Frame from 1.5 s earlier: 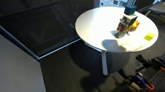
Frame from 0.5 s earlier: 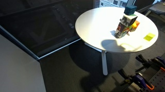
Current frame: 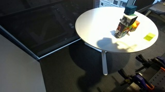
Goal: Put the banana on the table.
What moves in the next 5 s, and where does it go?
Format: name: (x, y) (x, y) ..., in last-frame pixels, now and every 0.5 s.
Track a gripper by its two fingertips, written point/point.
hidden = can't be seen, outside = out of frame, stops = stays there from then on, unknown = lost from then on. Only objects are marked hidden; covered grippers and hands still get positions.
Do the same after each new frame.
gripper: outside outside outside outside outside (161, 2)/(147, 3) (159, 7)/(146, 9) (158, 10)/(146, 12) (157, 11)/(146, 13) (157, 11)/(146, 13) (157, 12)/(145, 14)

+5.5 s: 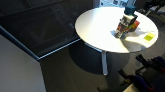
yellow banana: (133, 24) (133, 24) (133, 24) (133, 24) (133, 24) (133, 24) (133, 24) (134, 23) (134, 23) (136, 20) (141, 16)
gripper: (155, 13)/(144, 14) (151, 15)/(142, 17) (146, 15)/(138, 17) (143, 16)/(134, 18) (140, 18)/(132, 20) (139, 19)/(131, 21) (138, 21)/(130, 23) (136, 22)/(131, 23) (135, 23)/(132, 23) (138, 20)/(134, 21) (143, 16)/(139, 17)

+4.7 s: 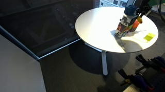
yellow banana: (137, 18) (143, 15) (149, 15) (155, 16) (158, 19) (156, 22) (151, 25) (145, 28) (142, 30) (142, 30) (139, 31)
gripper: (140, 18)/(136, 19) (147, 15)/(143, 16) (157, 15)/(152, 16) (163, 17)/(158, 19) outside/(164, 22) outside/(163, 25) (155, 25)/(153, 28) (148, 28)/(147, 31) (146, 30)/(145, 33) (146, 30)/(145, 33) (144, 31)/(144, 34)

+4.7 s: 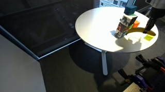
yellow banana: (142, 30) (138, 31) (133, 32) (129, 33) (124, 33) (119, 34) (116, 36) (114, 38) (113, 39) stops
gripper: (146, 30)/(145, 33) (143, 31)/(142, 34) (138, 32)/(138, 35) (132, 32)/(131, 35) (128, 33)/(126, 36) (123, 33)/(122, 36) (119, 35)/(118, 38) (118, 37)/(116, 40) (117, 38)/(115, 41) stops

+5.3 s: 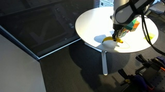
yellow banana: (113, 39) (114, 39) (115, 38) stops
gripper: (117, 38)/(115, 41) (117, 38)/(115, 42) (118, 36)/(114, 41) (119, 32)/(115, 37) (124, 28)/(119, 34) (131, 25)/(124, 31) (138, 20)/(128, 25) (139, 14)/(129, 18) (143, 6)/(132, 10) outside/(142, 3) outside/(152, 1)

